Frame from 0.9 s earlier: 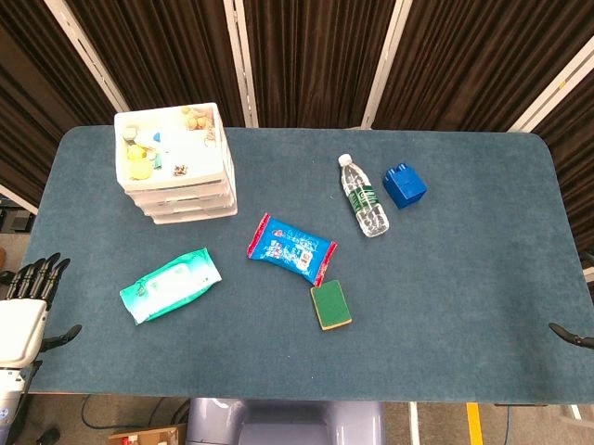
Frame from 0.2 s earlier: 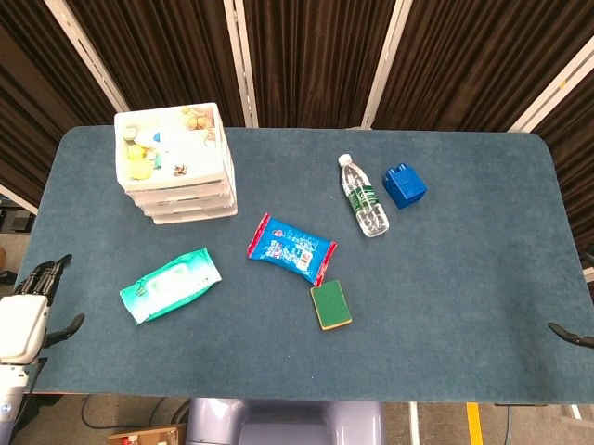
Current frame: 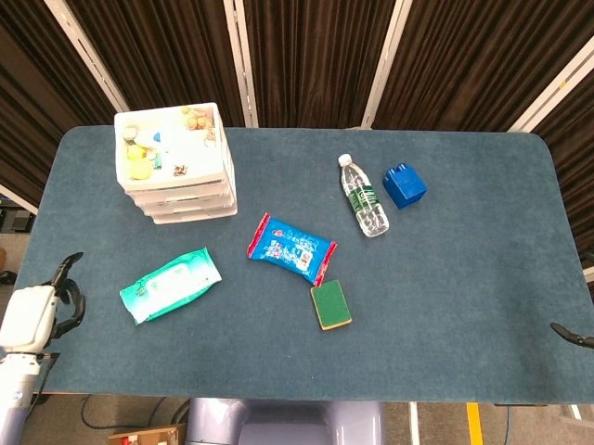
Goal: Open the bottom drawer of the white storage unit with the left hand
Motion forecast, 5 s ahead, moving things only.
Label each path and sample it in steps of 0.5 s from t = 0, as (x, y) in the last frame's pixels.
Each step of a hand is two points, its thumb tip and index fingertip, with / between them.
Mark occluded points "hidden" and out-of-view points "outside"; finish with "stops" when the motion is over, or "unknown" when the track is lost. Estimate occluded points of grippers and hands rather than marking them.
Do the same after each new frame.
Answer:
clear plastic bottom drawer: (192, 197) (192, 197) (192, 197) (192, 197) (192, 197) (192, 197) (194, 199) (194, 203) (194, 208) stops
left hand: (83, 297)/(83, 253) (125, 262)/(130, 232) (180, 241)/(184, 217) (194, 235)/(192, 211) (198, 232)/(194, 209) (205, 228)/(202, 206) (212, 231)/(209, 208) (214, 239)/(212, 216) (208, 252)/(202, 228) (192, 262)/(193, 228) (181, 250)/(185, 218)

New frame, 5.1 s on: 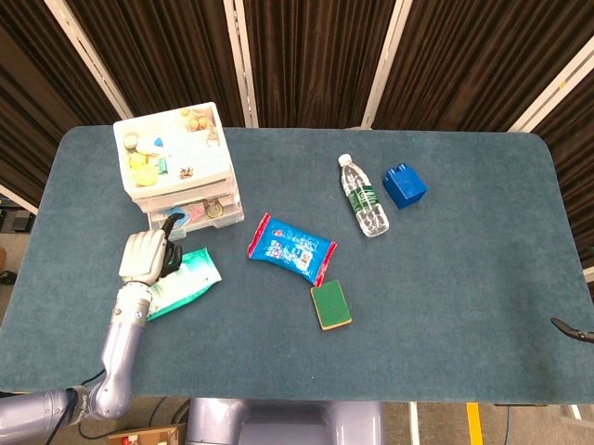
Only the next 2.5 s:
clear plastic bottom drawer: (194, 210) (195, 211) (199, 219) (203, 230) stops
left hand: (179, 247)/(184, 215) (177, 250)/(180, 227) (186, 259)/(191, 242) (189, 271)/(193, 250) (175, 293)/(172, 234) (140, 307)/(141, 244)

